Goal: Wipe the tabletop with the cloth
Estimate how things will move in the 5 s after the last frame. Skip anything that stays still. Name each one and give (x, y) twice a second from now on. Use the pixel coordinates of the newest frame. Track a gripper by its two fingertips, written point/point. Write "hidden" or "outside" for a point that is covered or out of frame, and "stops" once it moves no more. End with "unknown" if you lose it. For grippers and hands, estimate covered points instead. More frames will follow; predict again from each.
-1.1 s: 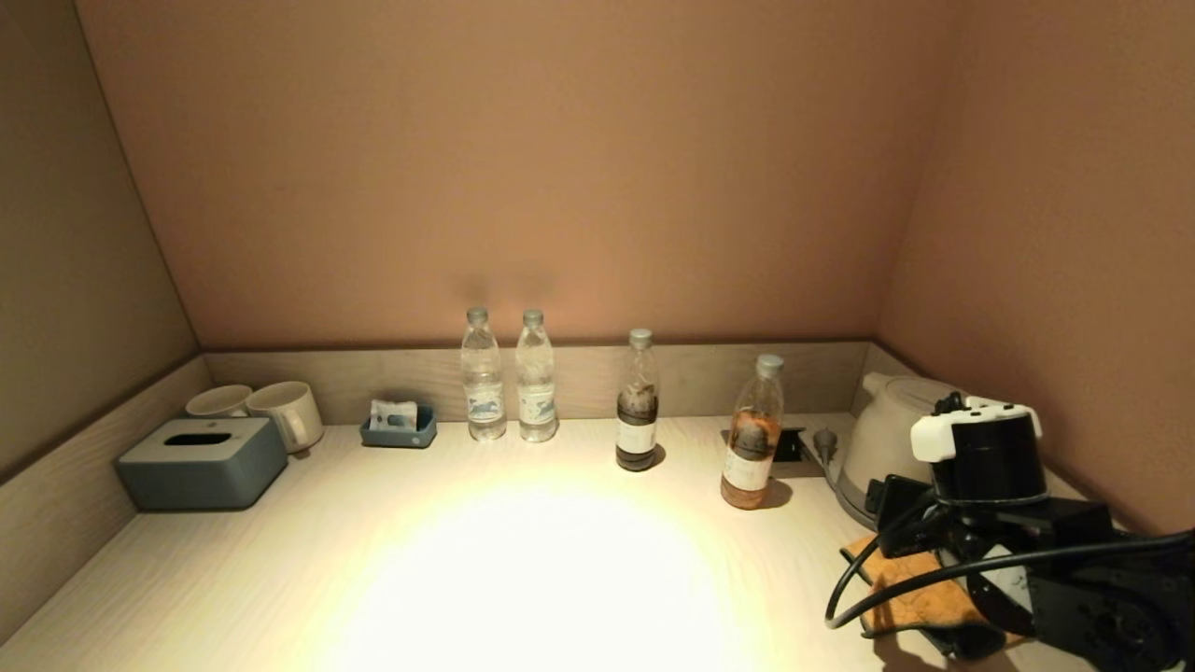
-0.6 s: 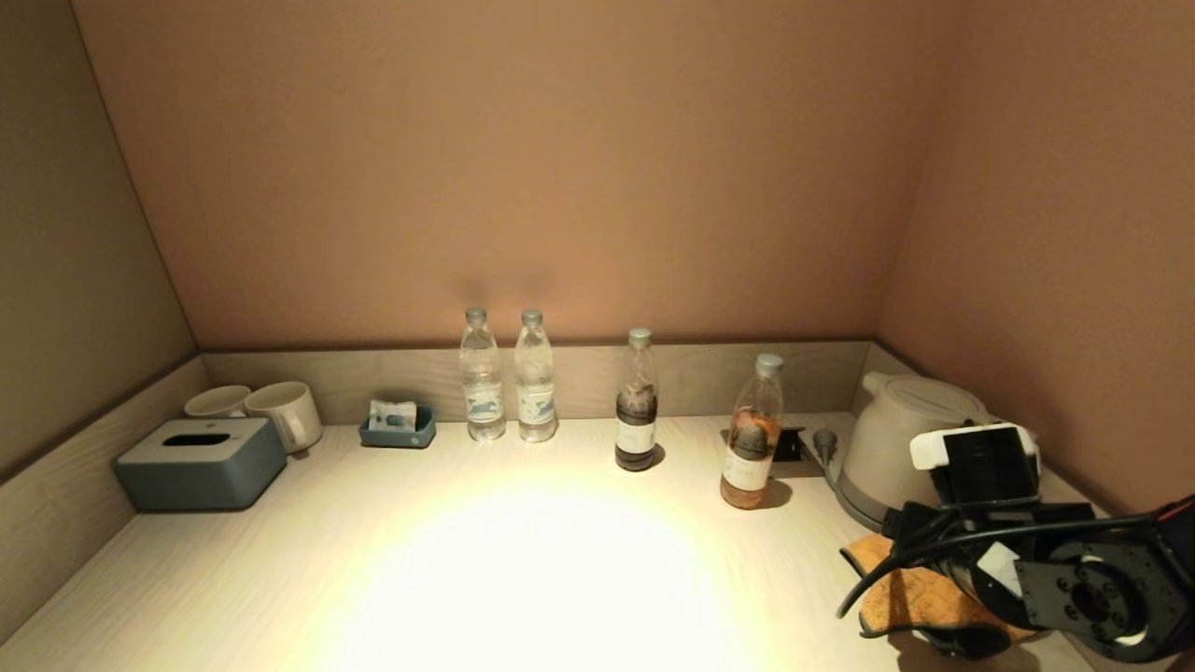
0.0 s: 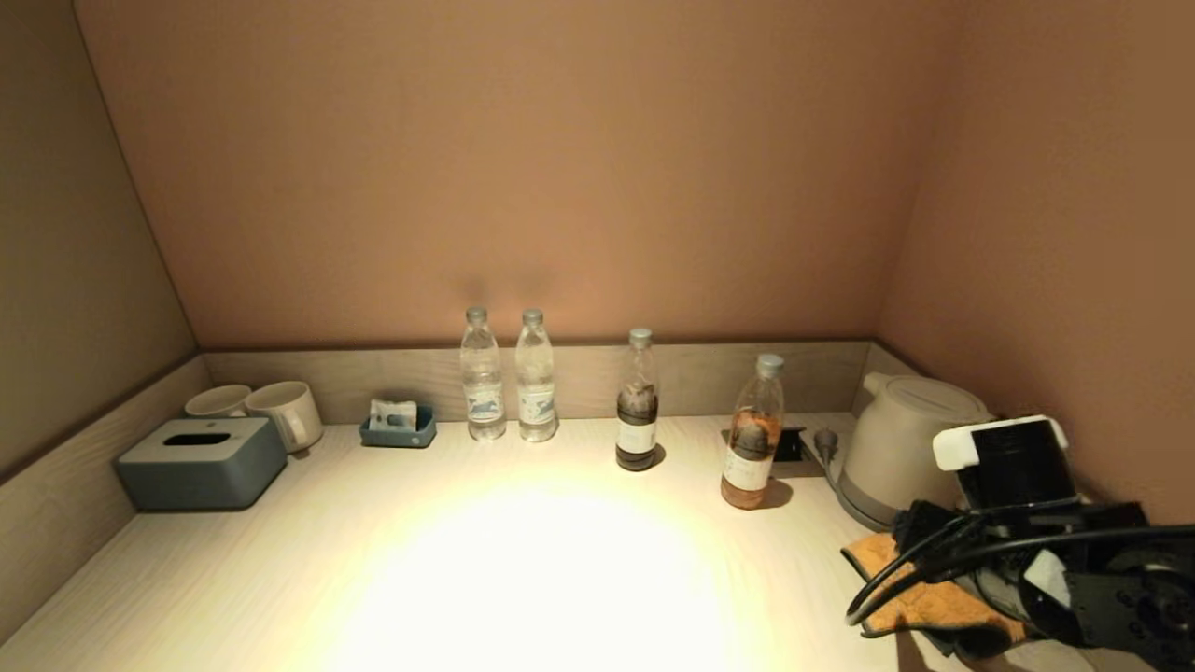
robot's right gripper: (880, 513)/(970, 554) (953, 479)/(954, 479) (1092, 409)/(1092, 409) outside outside outside outside outside outside outside outside

